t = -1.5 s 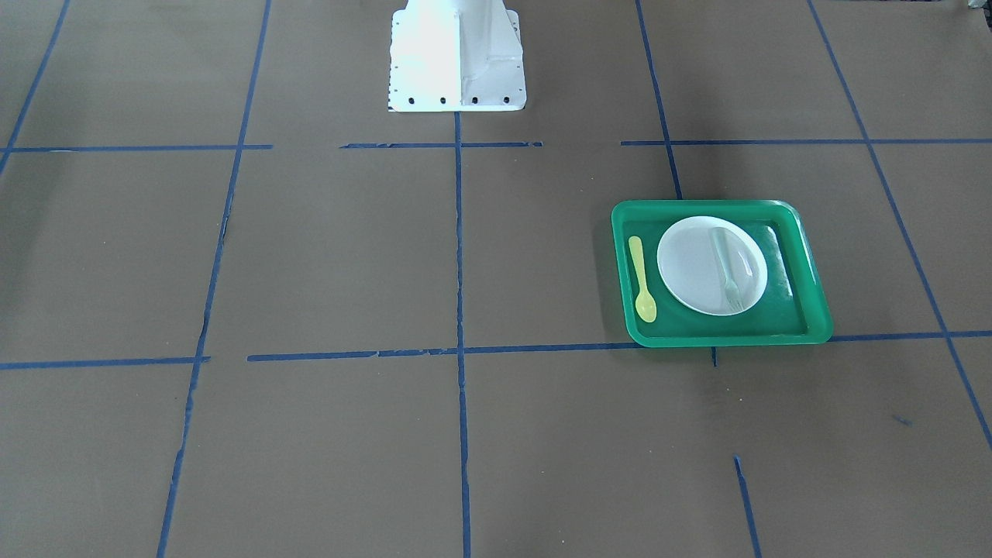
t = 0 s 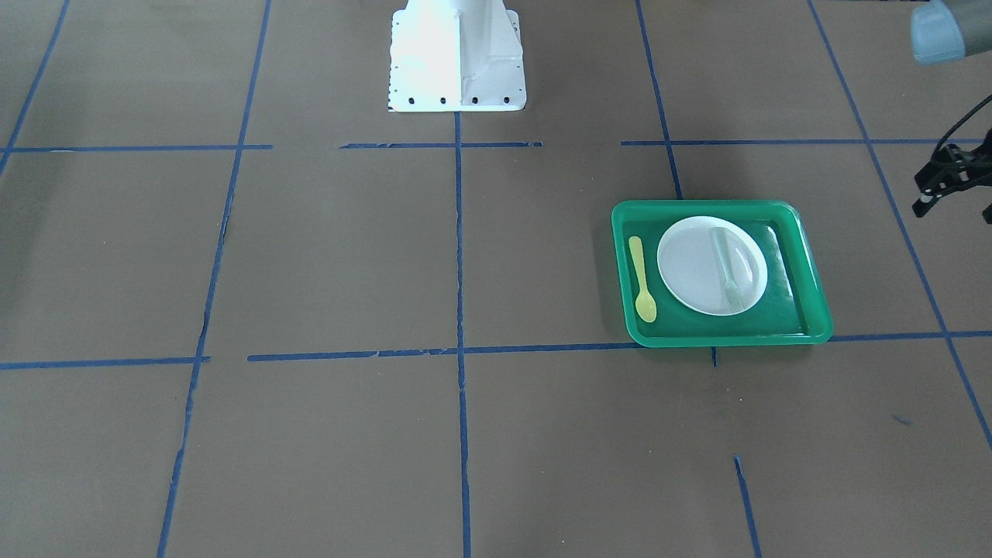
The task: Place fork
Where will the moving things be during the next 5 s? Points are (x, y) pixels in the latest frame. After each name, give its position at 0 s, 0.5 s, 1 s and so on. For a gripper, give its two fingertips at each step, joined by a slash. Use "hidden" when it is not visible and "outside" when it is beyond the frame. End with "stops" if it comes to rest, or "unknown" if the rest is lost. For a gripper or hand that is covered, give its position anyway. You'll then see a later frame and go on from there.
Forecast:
pale green plastic fork: (725, 268) (725, 268) (725, 268) (725, 268) (725, 268) (725, 268) (725, 268) (744, 268) (764, 268) (784, 268) (785, 271)
robot's left gripper: (980, 221)/(917, 213) (853, 245)/(797, 238) (784, 259)/(734, 256) (755, 257)/(708, 254) (749, 256)/(704, 253) (745, 256)/(703, 252) (735, 257)/(710, 255) (726, 255)/(715, 254) (735, 245)/(724, 244) (780, 250)/(769, 249) (790, 261)/(779, 260)

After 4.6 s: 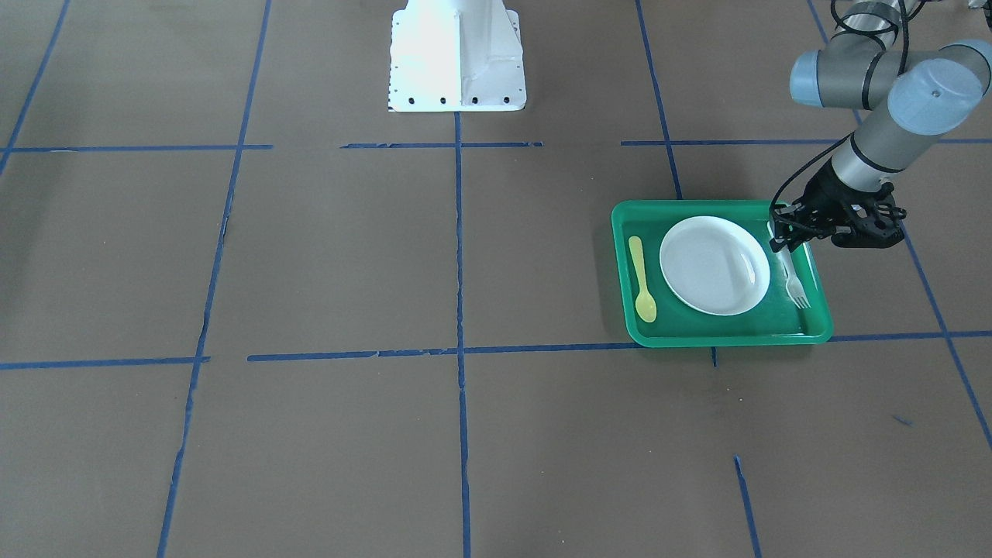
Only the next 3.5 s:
robot's left gripper: (784, 251)/(773, 250) (788, 261)/(778, 260) (784, 256)/(772, 255) (827, 247)/(780, 242) (903, 232)/(854, 223) outside outside outside

